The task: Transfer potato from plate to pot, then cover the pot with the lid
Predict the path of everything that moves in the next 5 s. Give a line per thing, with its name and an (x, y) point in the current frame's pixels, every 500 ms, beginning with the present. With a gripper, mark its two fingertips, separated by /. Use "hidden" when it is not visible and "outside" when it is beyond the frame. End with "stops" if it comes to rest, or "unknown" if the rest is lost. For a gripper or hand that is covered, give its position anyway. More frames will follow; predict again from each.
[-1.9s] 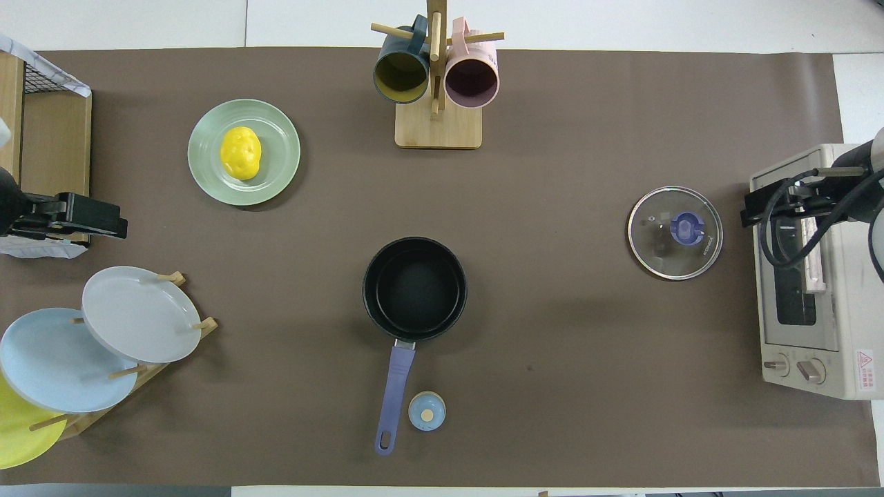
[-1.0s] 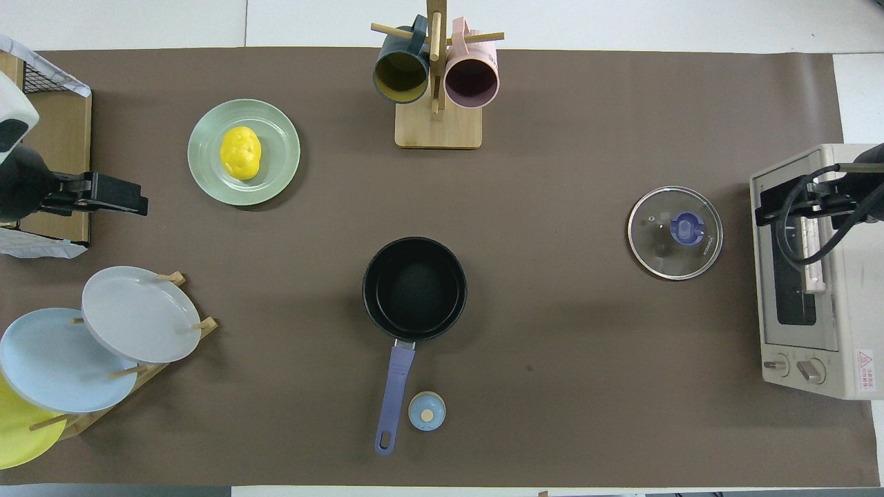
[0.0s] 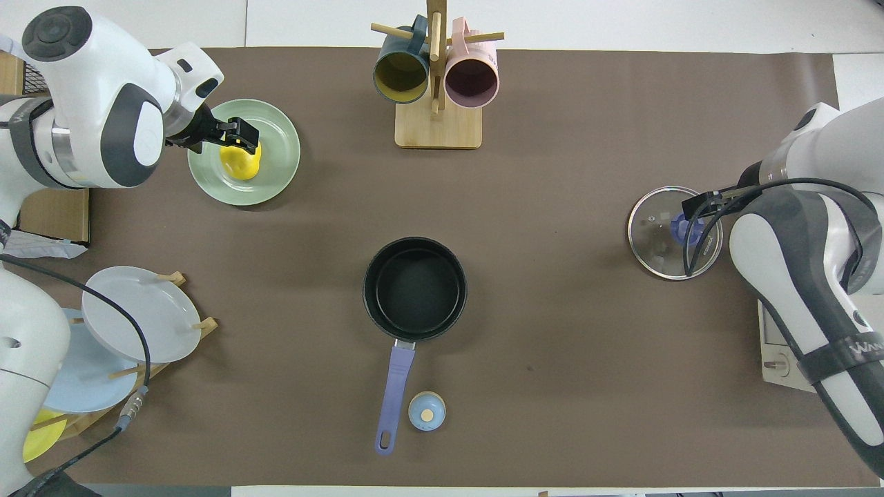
yellow potato: (240, 153) (240, 153) (240, 153) (233, 152) (239, 158) (337, 224) (397, 278) (407, 295) (412, 300) hidden hidden
glass lid with blue knob: (674, 233) (674, 233) (674, 233) (674, 233) (674, 233) (674, 233) (674, 233) (675, 231) (671, 221) (644, 210) (607, 214)
robot's left gripper: (249, 147)/(200, 146) (250, 140)/(201, 137) (256, 143)/(207, 140) (248, 148)/(214, 145) (239, 138)/(199, 139) (355, 206)/(312, 209) (412, 261)/(374, 262) (422, 281)/(387, 281) (426, 289)/(391, 287) (429, 289)/(396, 287) (437, 287)/(390, 284)
robot's right gripper: (742, 205)/(687, 215) (730, 208)/(678, 218) (729, 208)/(676, 218) (723, 210)/(672, 221) (717, 220)/(668, 230) (712, 225)/(665, 234) (707, 226)/(666, 235) (700, 226)/(668, 233) (690, 207)/(656, 216) (654, 203)/(618, 211) (628, 206)/(590, 213)

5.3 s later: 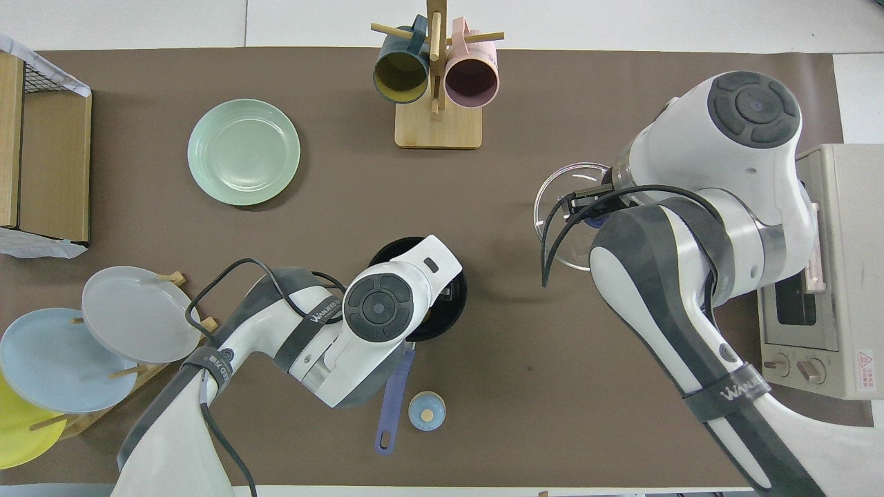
glass lid with blue knob: (587, 217) (574, 220) (545, 229) (480, 246) hidden hidden hidden hidden hidden hidden hidden
robot's left gripper: (432, 277)/(381, 275) (376, 229)/(317, 234) (195, 201)/(123, 207) (91, 222)/(14, 220) (92, 255)/(14, 251) (82, 237)/(2, 234) (92, 235)/(13, 232) (91, 231)/(11, 228) stops
robot's right gripper: (610, 212)/(571, 217) (607, 215)/(568, 218) (576, 224)/(537, 226) (506, 245)/(465, 249) (440, 265)/(399, 272) (428, 272)/(389, 277) (428, 280)/(391, 285) (432, 285)/(395, 290) (434, 288)/(398, 293) (433, 288)/(396, 293) (443, 284)/(393, 290)

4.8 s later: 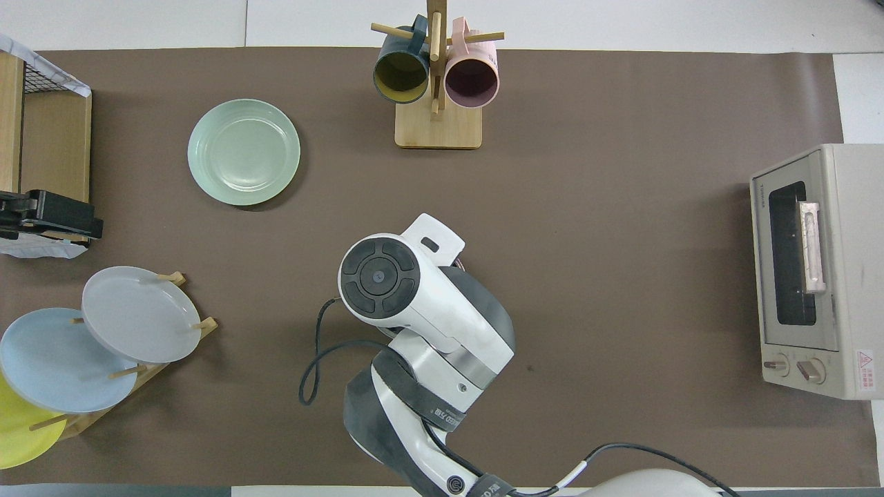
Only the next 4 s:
robot's right gripper: (435, 288)/(395, 294) (469, 261)/(411, 264) (610, 179)/(543, 182) (755, 162)/(683, 171) (814, 189)/(737, 196) (816, 205)/(739, 212) (844, 220)/(765, 224) (844, 228)/(767, 229) (850, 227)/(773, 228)

